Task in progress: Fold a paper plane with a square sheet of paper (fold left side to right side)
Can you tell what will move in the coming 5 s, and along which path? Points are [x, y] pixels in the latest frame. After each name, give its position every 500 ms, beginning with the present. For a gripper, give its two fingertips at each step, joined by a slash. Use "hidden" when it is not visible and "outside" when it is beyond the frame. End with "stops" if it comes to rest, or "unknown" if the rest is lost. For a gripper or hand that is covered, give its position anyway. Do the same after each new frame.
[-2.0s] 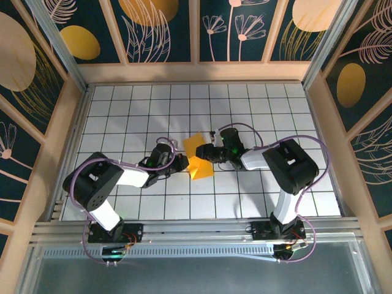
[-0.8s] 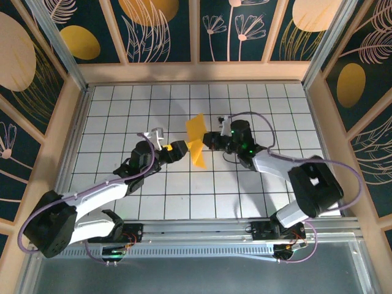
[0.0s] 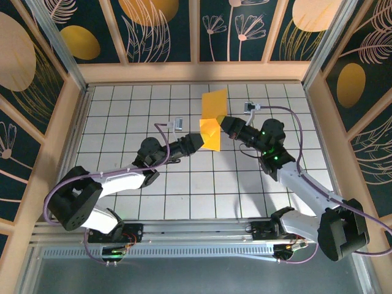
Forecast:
orange paper sheet: [213, 119] [214, 123] [211, 124] [202, 131] [193, 144] [184, 159] [187, 163] stops
robot's left gripper: [207, 138]/[209, 136] [208, 135]/[208, 134] [205, 136]/[205, 136] [197, 138]/[197, 138] [177, 156]/[177, 156] [180, 168]/[180, 168] [191, 170]/[200, 172] [192, 160]/[205, 159] [167, 158]/[177, 151] [160, 161]/[170, 152] [161, 163]/[171, 154]
robot's right gripper: [218, 118]/[218, 118] [218, 121]/[218, 121] [219, 123]/[221, 124] [233, 125]/[251, 130] [246, 134]/[266, 141] [248, 138]/[268, 145] [246, 139]/[265, 146] [239, 144]/[255, 149] [223, 153]/[231, 156] [206, 164]/[206, 164] [195, 163]/[195, 163]

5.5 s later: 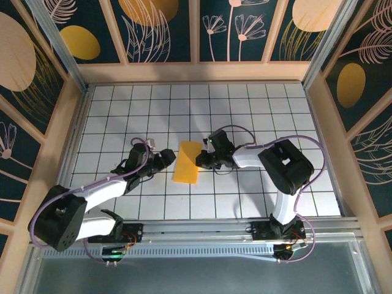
orange paper sheet: [187, 162] [189, 163] [191, 164] [191, 164] [192, 164] [193, 163] stops
robot's left gripper: [165, 161]/[174, 155] [175, 166]/[185, 162] [178, 167]/[186, 164] [180, 166]/[187, 163] [181, 164]/[187, 161] [182, 163]/[189, 160] [186, 158]/[193, 156] [187, 160]/[189, 160] [187, 164]/[187, 164] stops
robot's right gripper: [196, 164]/[197, 164] [199, 165]/[199, 165] [199, 165]/[199, 165] [200, 165]/[200, 165] [200, 165]/[200, 165] [201, 164]/[201, 164] [202, 164]/[202, 164] [203, 163]/[203, 163] [206, 158]/[212, 157] [196, 184]/[207, 174] [192, 187]/[202, 176]

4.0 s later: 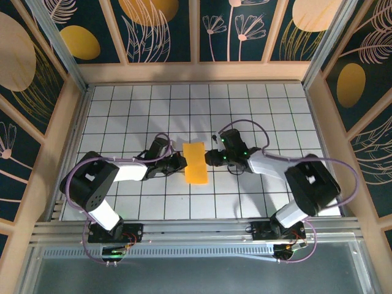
robot's left gripper: [187, 164]/[187, 164] [187, 164]/[187, 164] [188, 163]/[188, 163] [187, 164]/[188, 163] [178, 156]/[183, 153] [189, 155]/[191, 154] [193, 163]/[194, 163] stops
robot's right gripper: [207, 158]/[213, 157] [196, 184]/[207, 174] [192, 187]/[202, 176] [192, 177]/[194, 175] [195, 178]/[195, 178] [195, 183]/[195, 183] [196, 184]/[196, 184] [199, 181]/[199, 181] [203, 177]/[203, 177] stops

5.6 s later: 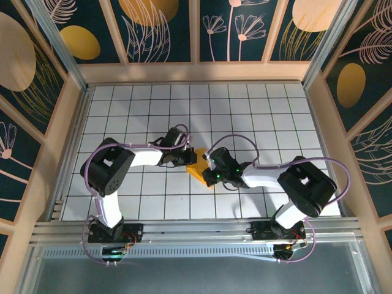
robot's left gripper: [196, 161]/[196, 161] [196, 161]/[196, 161] [195, 160]/[196, 160] [189, 151]/[190, 150] [190, 168]/[191, 167] [196, 167]/[197, 167] [195, 168]/[196, 168] [193, 171]/[194, 171] stops

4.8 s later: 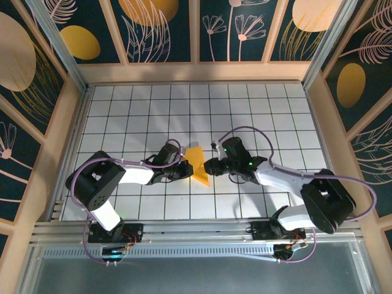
robot's left gripper: [192, 172]/[193, 172] [192, 172]/[193, 172] [192, 172]/[193, 172] [192, 172]/[193, 172] [192, 172]/[193, 172] [192, 172]/[193, 172] [192, 172]/[193, 172] [192, 172]/[193, 172] [192, 171]/[193, 171] [197, 175]/[198, 175] [201, 177]/[202, 177]
robot's right gripper: [205, 167]/[210, 165] [206, 183]/[207, 183] [206, 184]/[206, 184] [206, 185]/[206, 185] [206, 186]/[206, 186] [208, 188]/[208, 188] [206, 182]/[206, 182] stops

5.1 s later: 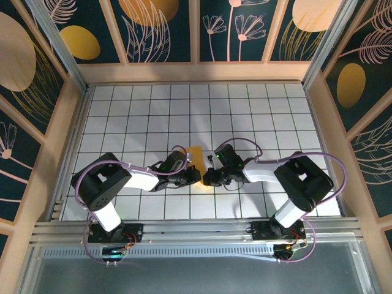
orange paper sheet: [194, 164] [194, 164] [194, 164] [194, 164] [194, 164] [194, 164] [194, 164] [194, 164] [194, 164] [198, 160] [200, 157]
robot's left gripper: [200, 177]/[201, 177] [200, 177]/[200, 177] [189, 170]/[189, 170] [177, 165]/[177, 165] [191, 170]/[191, 170] [196, 172]/[196, 172] [196, 172]/[196, 172] [196, 172]/[196, 172] [196, 172]/[196, 172] [201, 167]/[201, 167] [197, 158]/[202, 156]
robot's right gripper: [204, 183]/[204, 183] [204, 183]/[204, 183] [204, 183]/[204, 183] [204, 183]/[204, 183] [204, 183]/[204, 183] [204, 183]/[204, 183] [201, 183]/[201, 183] [198, 181]/[199, 181] [203, 185]/[203, 185] [213, 174]/[218, 175] [210, 162]/[219, 161]

